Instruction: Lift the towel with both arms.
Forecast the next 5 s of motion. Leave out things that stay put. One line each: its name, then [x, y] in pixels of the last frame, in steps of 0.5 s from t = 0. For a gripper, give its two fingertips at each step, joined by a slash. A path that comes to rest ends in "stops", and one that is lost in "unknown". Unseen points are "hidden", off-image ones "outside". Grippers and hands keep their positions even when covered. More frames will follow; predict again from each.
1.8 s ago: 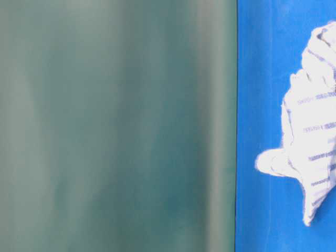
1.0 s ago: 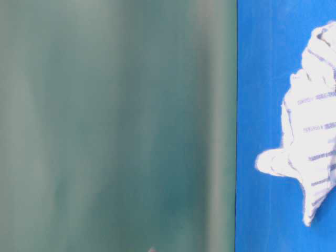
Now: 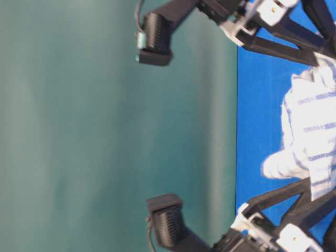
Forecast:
white towel with blue stripes: [314, 126] [277, 134] [239, 143] [144, 144] [31, 143] [105, 148] [276, 136] [322, 131] [322, 131] [323, 134] [306, 134]
left gripper: [312, 181]/[335, 193] [267, 181]/[282, 190] [223, 182]/[229, 187] outside outside [3, 185]/[6, 188] [61, 188]/[67, 192] [181, 197]/[187, 201] [315, 207]/[319, 210] outside outside
right gripper: [318, 62]/[335, 55] [265, 71]/[277, 66] [213, 80]/[218, 77] outside outside [4, 70]/[10, 66] [63, 66]/[70, 63] [173, 70]/[186, 66] [293, 77]/[316, 72] [329, 78]/[335, 69] [299, 80]/[301, 72]

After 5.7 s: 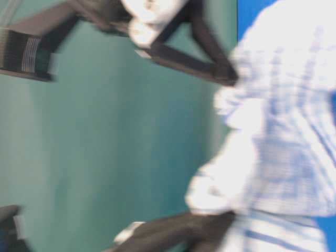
white towel with blue stripes: [276, 131] [136, 126] [58, 125] [122, 120] [252, 109] [309, 115] [312, 115] [313, 115] [314, 115] [312, 114] [282, 123]
left gripper: [229, 213]/[235, 216] [85, 199]/[89, 201] outside outside outside [90, 173]/[100, 177] [224, 174]/[244, 180] [308, 181]/[329, 194] [316, 180]/[335, 191] [328, 179]/[332, 181] [275, 182]/[279, 186]
right gripper: [232, 83]/[237, 79] [84, 76]/[89, 72] outside outside outside [101, 55]/[109, 51] [221, 49]/[233, 44] [315, 48]/[328, 41] [332, 51]/[335, 42] [330, 55]/[333, 53] [278, 69]/[282, 67]

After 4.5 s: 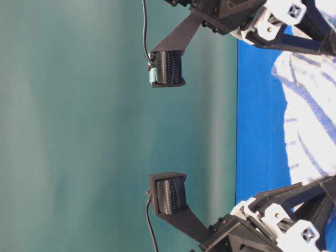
white towel with blue stripes: [314, 113] [289, 122] [192, 143] [77, 147] [24, 150] [40, 144] [227, 131] [296, 126] [296, 126] [298, 125] [296, 122]
left gripper: [331, 179]/[335, 181] [286, 181]/[290, 185] [144, 189]/[148, 195] [34, 184]/[39, 190] outside outside [47, 194]/[54, 198] [148, 191]/[161, 200] [278, 179]/[312, 185] [304, 169]/[335, 174] [317, 168]/[322, 170]
right gripper: [333, 54]/[335, 52] [290, 67]/[294, 65] [142, 89]/[147, 86] [17, 100]/[22, 96] outside outside [49, 93]/[58, 89] [155, 82]/[164, 78] [294, 74]/[302, 70] [328, 78]/[334, 75] [317, 79]/[321, 76]

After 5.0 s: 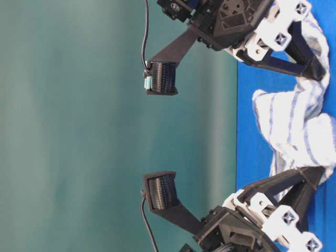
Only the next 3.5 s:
white towel with blue stripes: [297, 122] [273, 131] [170, 153] [68, 167] [50, 176] [58, 176] [304, 140] [312, 139]
left gripper: [319, 168]/[324, 170] [259, 172]/[263, 177] [136, 211]/[141, 213] outside outside outside outside [71, 207]/[79, 212]
right gripper: [319, 79]/[323, 76] [254, 86]/[259, 83] [123, 88]/[128, 85] outside outside outside outside [59, 86]/[68, 82]

